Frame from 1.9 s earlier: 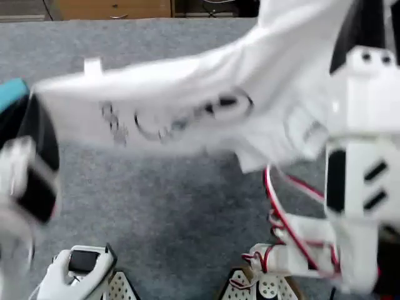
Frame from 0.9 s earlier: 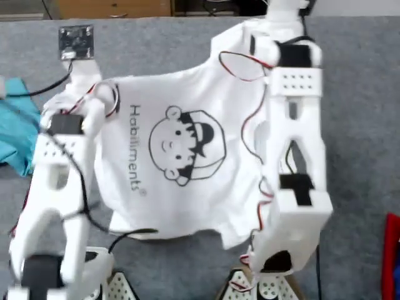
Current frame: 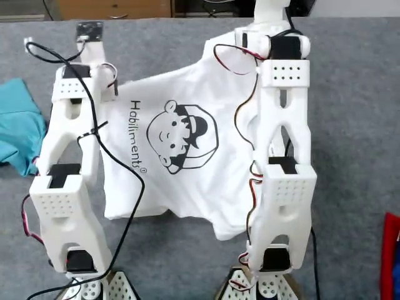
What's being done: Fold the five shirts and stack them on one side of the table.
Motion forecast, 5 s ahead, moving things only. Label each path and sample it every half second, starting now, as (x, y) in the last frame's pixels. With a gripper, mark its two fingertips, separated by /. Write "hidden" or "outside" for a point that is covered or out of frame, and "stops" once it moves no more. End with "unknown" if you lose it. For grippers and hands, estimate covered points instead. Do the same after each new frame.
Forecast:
white printed T-shirt: (203, 142) (203, 148) (201, 165) (200, 170) (200, 176) (199, 181) (199, 181) (199, 181) (198, 181) (196, 181) (196, 179)
left gripper: (103, 92)/(107, 92) (104, 116)/(108, 116) (97, 153)/(101, 154) (98, 171)/(102, 172) (99, 189)/(103, 190) (100, 208)/(104, 208) (100, 187)/(109, 187) (100, 166)/(114, 167) (102, 161)/(118, 162) (104, 174)/(116, 175) (89, 141)/(103, 140)
right gripper: (261, 46)/(265, 46) (259, 63)/(263, 63) (263, 104)/(267, 104) (269, 139)/(274, 138) (275, 173)/(280, 172) (281, 208)/(286, 206) (279, 198)/(289, 193) (277, 187)/(293, 181) (271, 171)/(289, 165) (267, 151)/(279, 149) (274, 137)/(279, 137)

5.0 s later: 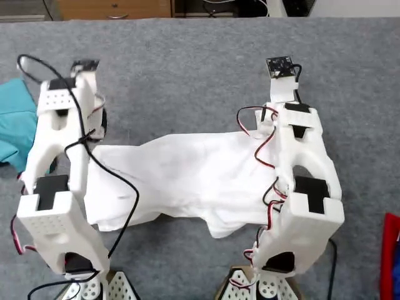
white printed T-shirt: (196, 179) (196, 179) (196, 179) (195, 159) (195, 145) (194, 140) stops
left gripper: (89, 141)/(103, 140) (102, 158)/(117, 157) (113, 180)/(118, 181) (114, 149)/(119, 149) (107, 127)/(112, 127) (102, 127)/(112, 126) (98, 160)/(113, 159) (96, 179)/(111, 179) (95, 179)/(109, 180) stops
right gripper: (274, 137)/(279, 137) (264, 139)/(279, 137) (257, 151)/(263, 149) (258, 127)/(263, 126) (263, 111)/(268, 110) (265, 108)/(276, 104) (261, 139)/(276, 132) (258, 157)/(270, 152) (257, 157)/(265, 154) (257, 161)/(262, 159) (254, 162)/(267, 157)

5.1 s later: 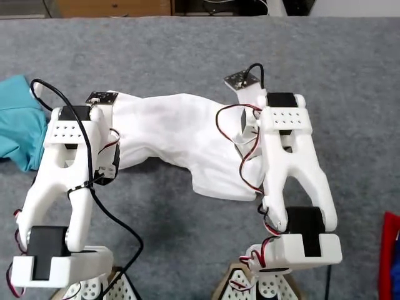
left gripper: (93, 182)/(107, 182) (93, 182)/(107, 182) (82, 184)/(96, 184) (82, 184)/(96, 183) (86, 173)/(100, 173) (104, 134)/(120, 134) (115, 125)/(128, 126) (115, 143)/(120, 144) (110, 151)/(118, 153) (105, 160)/(117, 163) (98, 171)/(112, 174)
right gripper: (253, 162)/(268, 156) (253, 164)/(268, 157) (254, 170)/(269, 164) (258, 194)/(273, 187) (264, 208)/(276, 199) (261, 179)/(276, 171) (248, 137)/(262, 132) (258, 125)/(265, 122) (263, 119)/(272, 115) (268, 113)/(280, 108) (267, 112)/(282, 106)

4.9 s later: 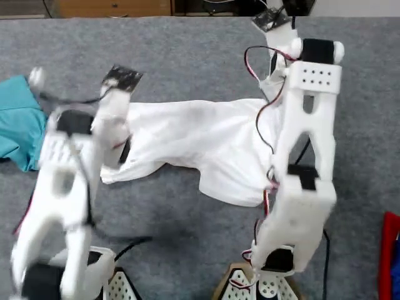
left gripper: (101, 167)/(115, 171) (85, 186)/(99, 187) (69, 206)/(82, 204) (66, 209)/(79, 208) stops
right gripper: (272, 108)/(286, 102) (250, 129)/(263, 122) (228, 150)/(240, 142) (230, 156)/(240, 148) (231, 155)/(240, 147) (225, 153)/(235, 145) (224, 156)/(234, 148) (224, 160)/(234, 153) (222, 182)/(232, 175) (213, 189)/(223, 181) (223, 165)/(235, 156)

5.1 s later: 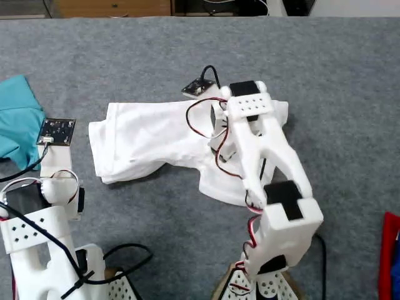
right gripper: (226, 159)/(238, 149) (226, 159)/(235, 152) (227, 158)/(232, 154) (225, 156)/(234, 149) (222, 159)/(232, 152) (221, 163)/(230, 156) (221, 165)/(229, 159) (221, 169)/(227, 164) (216, 179)/(222, 174) (210, 190)/(218, 184) (214, 190)/(222, 182)

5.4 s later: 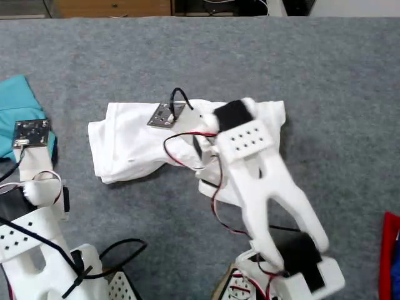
white printed T-shirt: (197, 144) (197, 144) (197, 144) (197, 144) (197, 144) (197, 144) (197, 144) (196, 145) (195, 144) (193, 141) (191, 138)
left gripper: (55, 212)/(68, 209) (44, 212)/(57, 208) (49, 232)/(60, 225) (50, 224)/(61, 218) (49, 219)/(61, 213) (47, 216)/(58, 210) stops
right gripper: (219, 189)/(227, 179) (253, 185)/(261, 172) (255, 202)/(258, 189) (253, 203)/(255, 189) (250, 205)/(251, 191) (247, 208)/(246, 193) (244, 209)/(244, 195) (240, 202)/(240, 194) (238, 188)/(238, 184) (237, 163)/(237, 159) (235, 139)/(235, 134)

